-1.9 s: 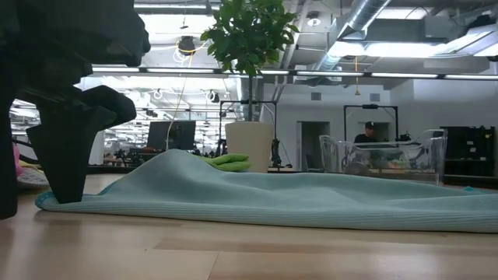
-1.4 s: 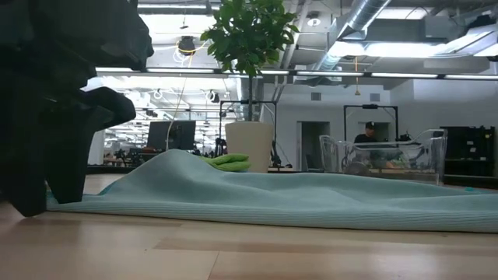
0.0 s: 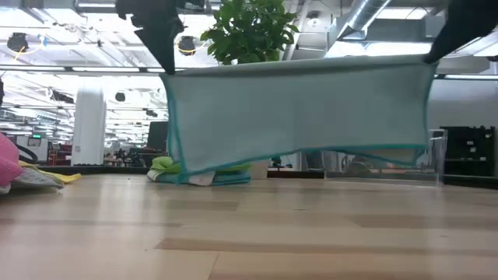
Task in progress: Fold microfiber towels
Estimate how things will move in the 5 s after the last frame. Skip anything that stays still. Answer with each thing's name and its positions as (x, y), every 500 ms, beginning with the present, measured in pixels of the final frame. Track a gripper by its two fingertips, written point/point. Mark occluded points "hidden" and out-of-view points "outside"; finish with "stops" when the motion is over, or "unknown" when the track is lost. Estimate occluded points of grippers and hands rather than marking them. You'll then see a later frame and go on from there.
light blue microfiber towel: (296, 113) (293, 145) (288, 172) (279, 191) (280, 202) (308, 189) (295, 199) (290, 202) (286, 205) stops
robot's left gripper: (167, 75)/(167, 75) (136, 92)/(136, 92) (66, 172)/(65, 172) (88, 159)/(61, 156) (143, 126)/(135, 124) (141, 125)/(132, 123) (124, 122)/(111, 121) (118, 95)/(109, 87) (128, 86)/(131, 71) (143, 131)/(154, 122) (140, 159)/(152, 154)
robot's right gripper: (430, 61)/(430, 61) (459, 102)/(459, 102) outside outside outside (372, 115)/(369, 116) (309, 148)/(306, 148) (275, 123)/(270, 130) (288, 139)/(281, 140) (275, 168)/(272, 167) (271, 195)/(268, 191)

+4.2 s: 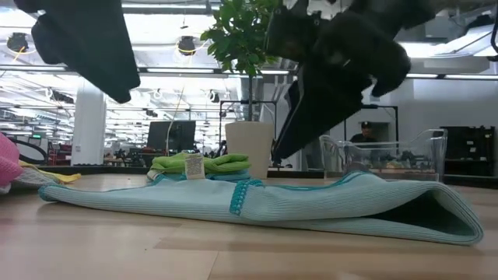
robot's left gripper: (125, 101)/(131, 89) (143, 150)/(155, 143) (143, 161)/(156, 158) (143, 166)/(155, 164) (132, 172)/(143, 169) (79, 141)/(101, 127) (60, 199)/(99, 192) (74, 204)/(101, 197) (99, 202)/(101, 202) (102, 196)/(102, 196) (121, 152)/(121, 151)
robot's right gripper: (281, 156)/(276, 155) (268, 182)/(265, 180) (269, 186)/(267, 184) (283, 183)/(282, 181) (284, 171)/(282, 169) (280, 98)/(281, 108) (277, 98)/(279, 110) (289, 97)/(290, 111) (316, 81)/(315, 99) (295, 156)/(295, 160) (273, 195)/(275, 196)

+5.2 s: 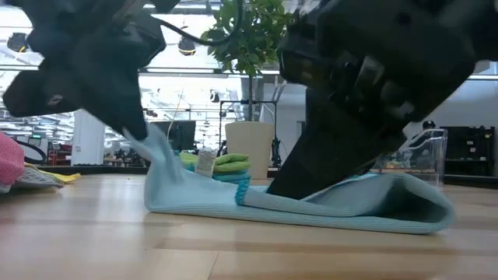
light blue microfiber towel: (292, 196) (300, 173) (309, 173) (319, 173) (308, 174) (294, 181) (290, 189) (306, 199) (336, 206) (339, 207) (354, 208)
robot's left gripper: (141, 140)/(141, 140) (227, 62)/(227, 62) (259, 57)/(259, 56) (272, 50)/(272, 50) (301, 66)/(301, 65) (333, 94)/(334, 93) (348, 136)/(350, 133) (332, 151)/(362, 111) (312, 102)/(337, 65) (281, 157)/(308, 133) (270, 208)/(299, 189)
robot's right gripper: (272, 206)/(273, 207) (264, 210)/(266, 211) (296, 94)/(297, 101) (366, 166)/(366, 170) (395, 219)/(392, 219) (350, 220)/(350, 220) (350, 220)/(349, 220) (361, 221)/(359, 222) (433, 145)/(427, 150) (379, 150)/(379, 153) (425, 208)/(425, 207)

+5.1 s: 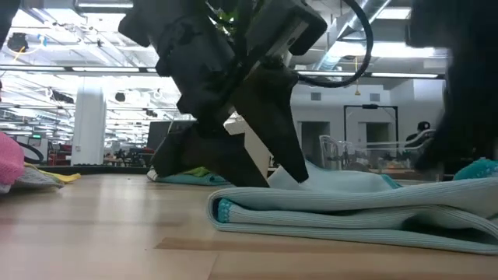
light blue microfiber towel: (358, 208) (358, 208) (358, 209) (360, 210) (293, 208) (276, 207) (276, 207) (276, 207) (294, 200) (291, 194) (282, 193)
robot's left gripper: (271, 202)/(300, 182) (285, 55)/(303, 14) (250, 106)/(276, 73) (251, 226)/(264, 220) (192, 136)/(192, 136) (135, 42)/(145, 16) (127, 137)/(208, 83) (177, 178)/(230, 142) (180, 217)/(181, 216) (193, 155)/(195, 154) (152, 149)/(194, 130)
robot's right gripper: (419, 172)/(419, 173) (406, 56)/(404, 76) (296, 111)/(298, 118) (317, 201)/(318, 202) (313, 79)/(313, 84) (375, 88)/(368, 108) (338, 150)/(342, 161) (332, 131)/(337, 143) (337, 123)/(341, 134) (321, 120)/(333, 136) (352, 151)/(369, 169)

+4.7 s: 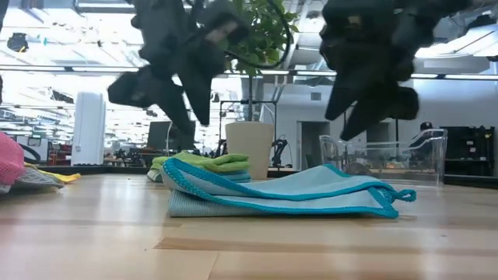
light blue microfiber towel: (282, 193) (282, 193) (283, 193) (287, 193) (292, 193) (293, 192) (284, 181) (232, 131) (209, 122) (198, 150) (200, 150)
robot's left gripper: (187, 135)/(200, 127) (160, 157)/(207, 133) (172, 165)/(218, 137) (154, 169)/(203, 143) (178, 226)/(234, 190) (198, 219)/(225, 203) (221, 202)/(222, 201) (202, 128)/(203, 128) (189, 121)/(190, 121) (180, 153)/(181, 153) (182, 140)/(191, 139)
robot's right gripper: (328, 120)/(343, 139) (347, 153)/(364, 170) (349, 155)/(367, 173) (342, 180)/(370, 200) (333, 179)/(363, 199) (326, 202)/(347, 215) (325, 185)/(327, 186) (257, 119)/(259, 120) (235, 114)/(237, 115) (222, 146)/(227, 149) (221, 133)/(240, 144)

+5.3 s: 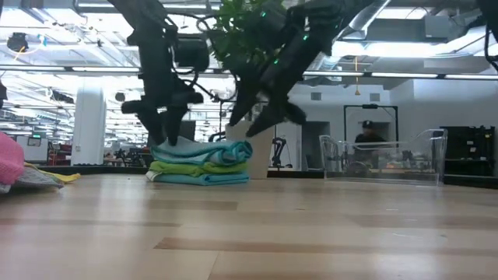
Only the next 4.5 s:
robot's left gripper: (161, 146)/(172, 146) (181, 100)/(193, 93) (175, 152)/(177, 151) (153, 172)/(153, 172) (174, 117)/(174, 117) (42, 68)/(48, 54) outside outside stops
robot's right gripper: (231, 126)/(248, 136) (213, 103)/(230, 116) (221, 123)/(237, 132) (218, 123)/(234, 132) (227, 99)/(240, 108) (244, 23)/(253, 43) (260, 6)/(268, 30) (260, 6)/(268, 30) (261, 7)/(269, 31) outside/(273, 25)

